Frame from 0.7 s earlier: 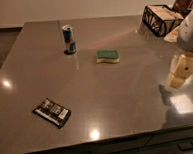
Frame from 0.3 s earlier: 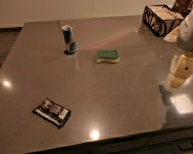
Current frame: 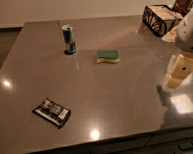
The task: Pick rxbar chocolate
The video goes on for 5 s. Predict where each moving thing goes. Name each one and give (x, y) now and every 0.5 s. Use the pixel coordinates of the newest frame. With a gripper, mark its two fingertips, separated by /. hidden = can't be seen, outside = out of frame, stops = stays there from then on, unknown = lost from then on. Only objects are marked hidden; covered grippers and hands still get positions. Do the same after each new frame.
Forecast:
black rxbar chocolate bar: (52, 113) (52, 113) (52, 113) (52, 113) (52, 113) (52, 113) (52, 113) (52, 113) (52, 113) (54, 111) (58, 107)
robot gripper: (167, 90)/(169, 71) (148, 99)/(151, 79) (127, 109)/(130, 88) (104, 119)/(107, 97) (82, 130)/(84, 106) (64, 136)/(67, 111) (53, 139)/(57, 112) (47, 137)/(52, 110) (48, 127)/(52, 109) (51, 118)/(54, 109) (56, 107)/(58, 104)

